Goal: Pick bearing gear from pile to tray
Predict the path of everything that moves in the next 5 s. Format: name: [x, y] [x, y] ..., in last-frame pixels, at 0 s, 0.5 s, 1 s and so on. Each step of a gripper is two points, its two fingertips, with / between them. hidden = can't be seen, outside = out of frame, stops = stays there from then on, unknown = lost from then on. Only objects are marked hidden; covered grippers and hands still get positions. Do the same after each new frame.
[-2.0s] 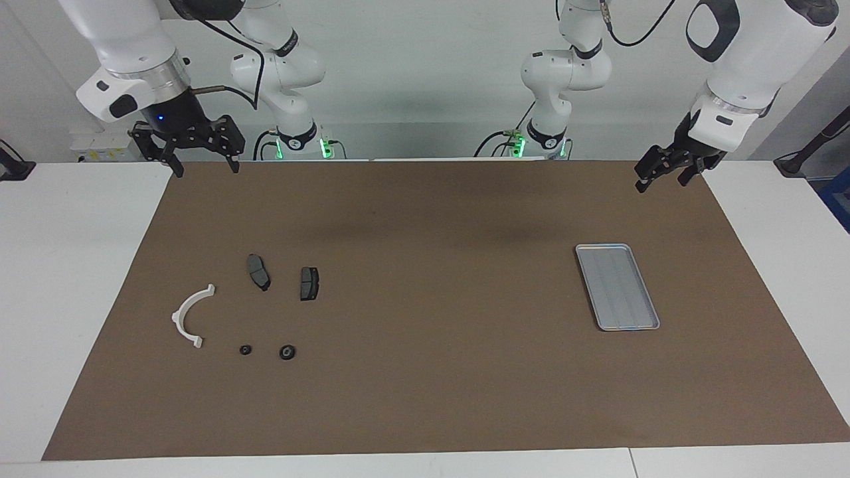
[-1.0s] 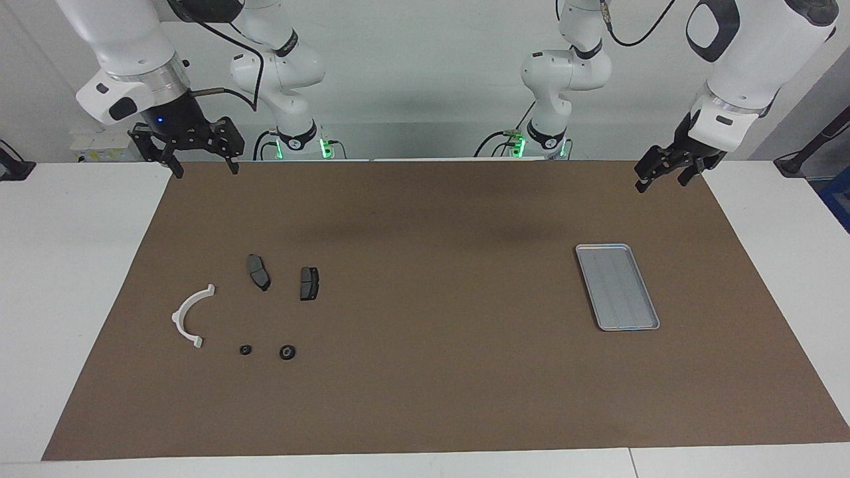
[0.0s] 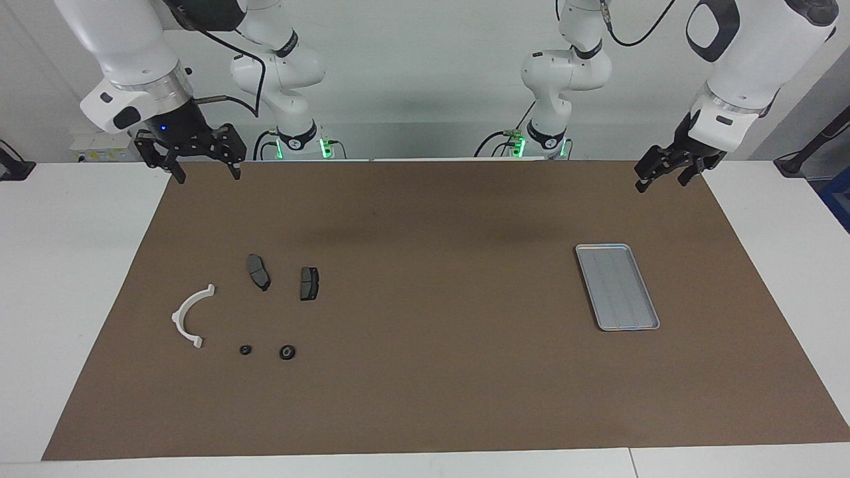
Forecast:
robot's right gripper: [185, 181]/[236, 178] [204, 248]/[253, 244] [233, 307]/[277, 305] [253, 337]/[294, 337] [264, 354]/[301, 354] [267, 360]/[303, 361] [269, 354]/[304, 355] [274, 355]/[303, 355] [272, 356]/[299, 356] stops

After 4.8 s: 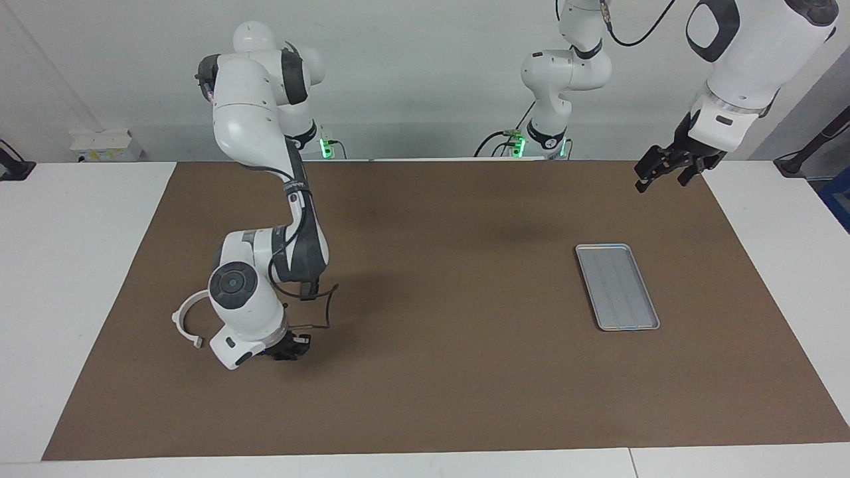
larger black bearing gear: [287, 352] [318, 338] [366, 322] [444, 296] [477, 288] stops
robot's left gripper: [643, 188]/[682, 181] [643, 188]/[682, 181] [643, 188]/[682, 181] [643, 188]/[682, 181] [643, 188]/[682, 181] [643, 188]/[682, 181] [643, 188]/[682, 181] [643, 188]/[682, 181] [642, 188]/[681, 181] [603, 205]/[638, 193] [509, 268]/[541, 250]
robot's right gripper: [278, 357]/[293, 357] [279, 348]/[294, 348] [350, 322]/[364, 326] [434, 294]/[445, 301] [472, 284]/[482, 292] [472, 287]/[482, 295] [459, 284]/[480, 302] [371, 291]/[408, 307] [264, 327]/[306, 330] [226, 343]/[269, 345] [224, 349]/[263, 350]

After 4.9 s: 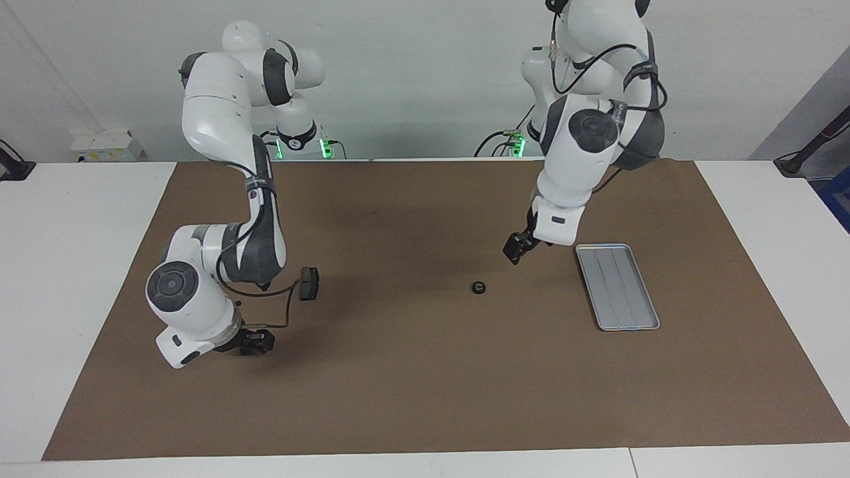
larger black bearing gear: [478, 287] [478, 287] [478, 287] [478, 287] [478, 287] [478, 287] [478, 285] [506, 276] [576, 258] [608, 259] [612, 261]
smaller black bearing gear: [246, 349] [246, 349] [246, 349] [246, 349] [246, 349] [246, 349] [252, 340] [273, 328] [330, 314] [419, 290] [475, 280]
robot's left gripper: [517, 262]/[548, 244] [475, 305]/[503, 286] [471, 299]/[498, 282] [469, 297]/[493, 281] [469, 298]/[493, 282] [471, 298]/[492, 283] [476, 295]/[486, 288] [495, 287]/[505, 279] [579, 263]/[590, 257] [614, 266]/[626, 263] [611, 265]/[622, 262]
robot's right gripper: [223, 348]/[263, 350] [226, 347]/[263, 349] [226, 351]/[263, 353] [232, 352]/[258, 354] [240, 353]/[252, 354] [241, 353]/[252, 354] [245, 342]/[255, 342] [264, 328]/[274, 329] [315, 315]/[325, 318] [420, 285]/[429, 290] [474, 275]/[481, 281]

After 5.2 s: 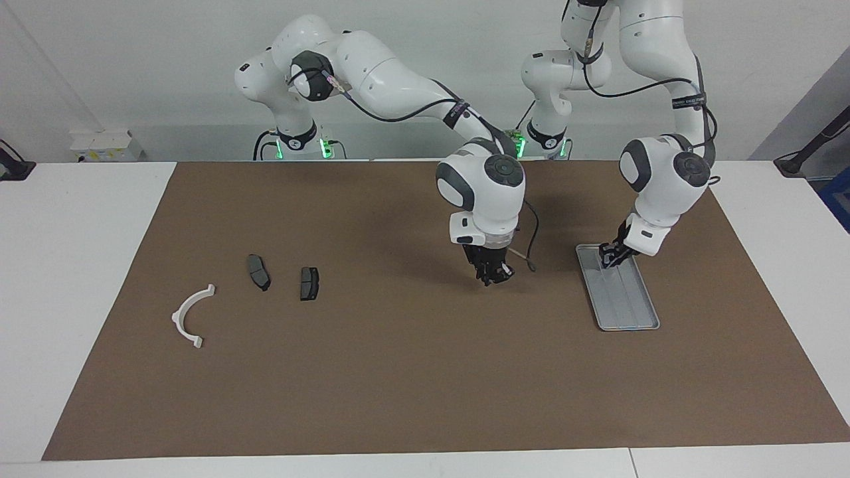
smaller black bearing gear: [487, 281] [485, 287] [485, 288] [483, 287] [483, 287] hidden hidden hidden hidden [497, 287] [587, 285]
robot's left gripper: [607, 266]/[619, 263] [604, 266]/[615, 263] [603, 266]/[614, 263] [598, 268]/[625, 261] [584, 276]/[613, 264] [499, 297]/[527, 279] [477, 301]/[502, 285] [473, 299]/[499, 283] [475, 297]/[492, 287] [492, 293]/[499, 289] [594, 289]/[601, 285]
robot's right gripper: [480, 278]/[487, 284] [479, 286]/[486, 291] [479, 286]/[486, 292] [472, 282]/[490, 298] [437, 271]/[469, 293] [337, 257]/[382, 267] [237, 256]/[284, 259] [183, 240]/[236, 238] [178, 198]/[230, 197] [175, 186]/[226, 184] [180, 190]/[229, 188]

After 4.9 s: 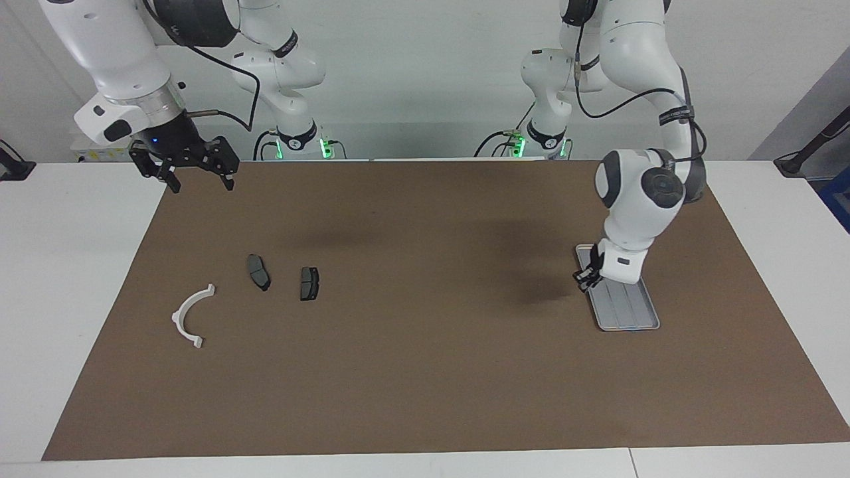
smaller black bearing gear: [584, 285] [610, 285] [616, 288] stops
robot's left gripper: [584, 290]/[591, 286] [612, 289]/[619, 286] [617, 292]/[624, 289] [616, 296]/[624, 293] [614, 296]/[623, 293] [613, 289]/[643, 278] [636, 230]/[669, 218] [646, 201]/[680, 189] stops

